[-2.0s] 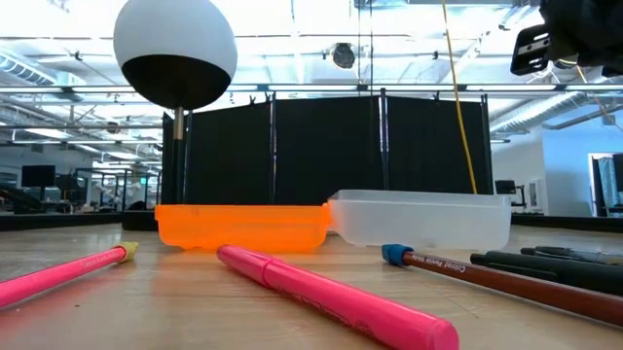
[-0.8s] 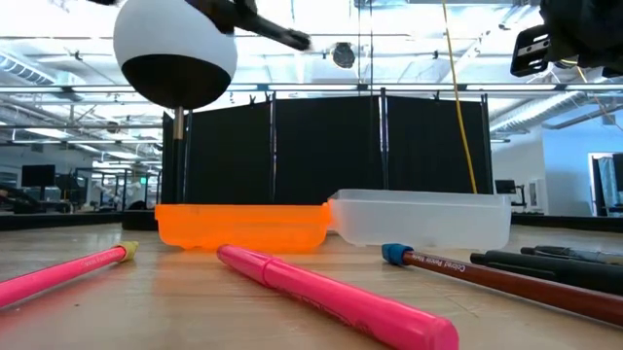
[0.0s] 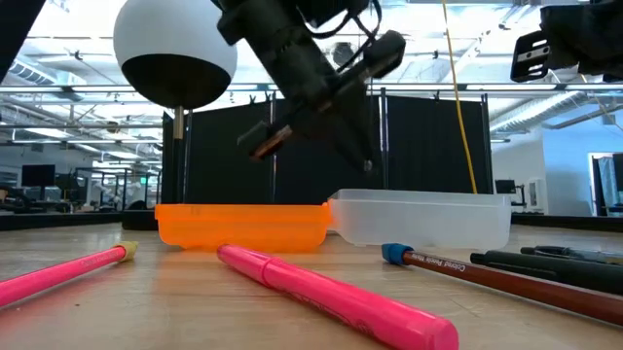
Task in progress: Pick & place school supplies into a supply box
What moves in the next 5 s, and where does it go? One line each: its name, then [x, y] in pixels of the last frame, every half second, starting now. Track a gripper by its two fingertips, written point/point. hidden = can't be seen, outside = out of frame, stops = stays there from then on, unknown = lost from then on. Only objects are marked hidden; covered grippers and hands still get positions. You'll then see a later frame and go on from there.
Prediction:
small dark stationery item: [367, 166] [374, 190] hidden hidden hidden hidden hidden hidden hidden hidden hidden
left gripper: [363, 171]/[373, 167] [370, 193]/[379, 189] [369, 210]/[379, 206] [370, 219]/[397, 203] outside outside outside outside outside [95, 48]/[85, 35] [104, 67]/[99, 42]
right gripper: [512, 76]/[517, 43] [512, 76]/[517, 43] [512, 76]/[517, 42] [512, 75]/[517, 42] [511, 77]/[517, 43] [511, 75]/[517, 42] [511, 72]/[519, 38] [511, 68]/[520, 34] [510, 85]/[507, 40] [511, 96]/[498, 44] [513, 87]/[505, 38]

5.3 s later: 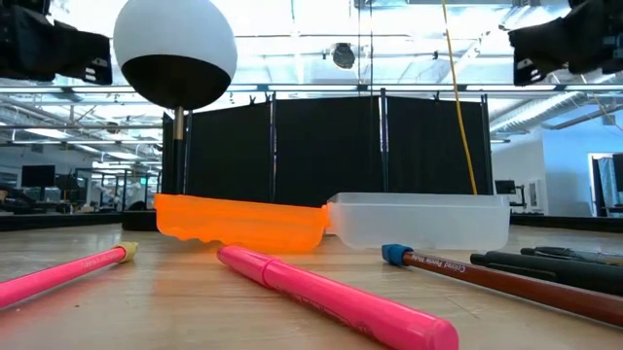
black and clear click pen: [589, 257] [589, 257] [589, 257] [589, 257] [589, 257] [589, 257] [589, 257] [598, 257] [585, 218] [572, 180] [493, 133]
left gripper: [110, 78]/[107, 47] [110, 85]/[109, 57] [134, 74]/[114, 63] [140, 73]/[118, 64] [139, 74]/[117, 64] [140, 70]/[117, 61] [142, 71]/[118, 62] [142, 72]/[119, 63] stops
right gripper: [515, 81]/[509, 35] [518, 80]/[496, 32] outside outside outside outside outside outside outside outside outside

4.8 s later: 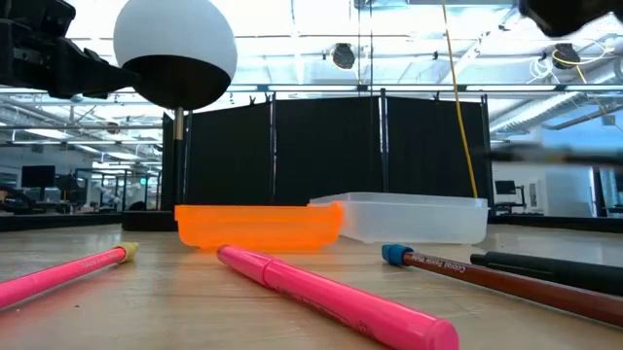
clear supply box with orange lid: [331, 221] [331, 221] [331, 221] [331, 221] [331, 221] [327, 215] [318, 200] [310, 185] [314, 218] [310, 219] [284, 222]
black and clear click pen: [565, 157] [385, 98] [362, 182] hidden hidden hidden hidden hidden hidden hidden hidden
right gripper: outside [378, 98]/[395, 102] [361, 188]/[377, 191] [357, 164]/[370, 169] [352, 141]/[363, 148] [353, 141]/[364, 149] [363, 177]/[377, 183] [373, 214]/[390, 218] [362, 190]/[377, 193] [370, 207]/[386, 210] [381, 203]/[395, 206]

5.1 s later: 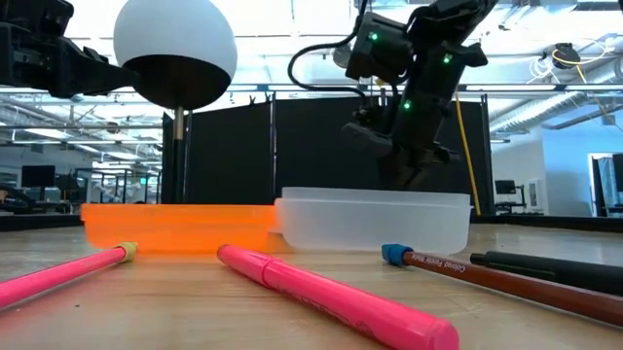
solid black pen: [565, 272] [565, 272] [565, 272] [565, 272] [565, 272] [565, 272] [565, 272] [559, 273] [571, 194] [521, 154] [423, 168]
right gripper: [383, 201]/[397, 204] [376, 169]/[388, 172] [428, 72]/[440, 75] outside outside outside outside outside outside outside outside

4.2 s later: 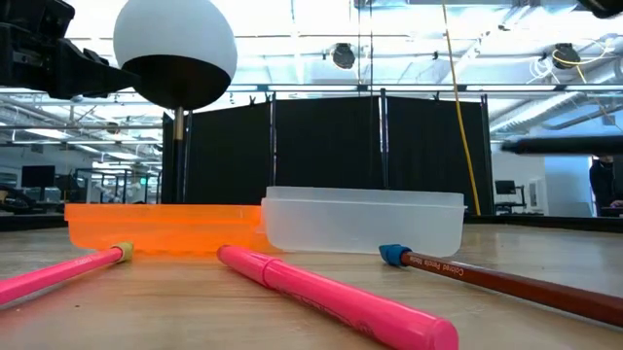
solid black pen: [580, 146] [482, 160] [384, 173] hidden hidden hidden hidden hidden hidden hidden hidden
left gripper: [140, 78]/[119, 68] [140, 77]/[119, 67] [140, 75]/[119, 66] [140, 75]/[119, 66] [140, 75]/[119, 66] [140, 75]/[119, 66] [143, 73]/[121, 64] [147, 70]/[125, 62] [142, 80]/[134, 68] [107, 133]/[160, 105] outside
right gripper: outside outside [340, 182]/[354, 186] [366, 200]/[382, 204] [368, 205]/[397, 216] [355, 155]/[380, 176] [362, 116]/[385, 135] [377, 101]/[409, 113] [398, 88]/[437, 96] [439, 91]/[475, 98] [467, 114]/[485, 90]

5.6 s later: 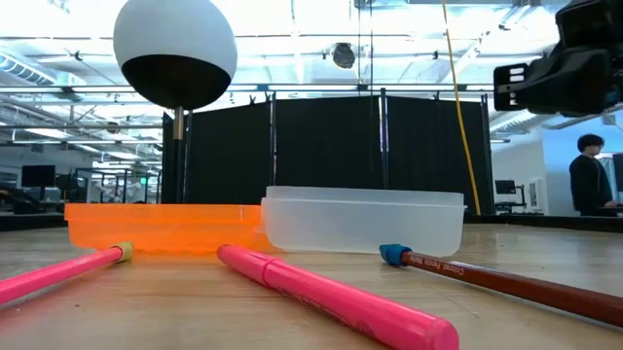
pink pencil with yellow eraser: [56, 273] [56, 273] [56, 273] [56, 273] [56, 273] [56, 273] [50, 272] [42, 268] [68, 193] [157, 48] [242, 102]
left gripper: outside [0, 113]/[74, 101] [25, 150]/[102, 137] [51, 187]/[130, 173] [70, 226]/[149, 213] [70, 262]/[133, 256] [83, 260]/[131, 258] [98, 257]/[122, 261] [151, 209]/[169, 214] [257, 114]/[273, 116] [297, 133]/[312, 134]
right gripper: [495, 105]/[494, 73] [504, 85]/[507, 50] stops

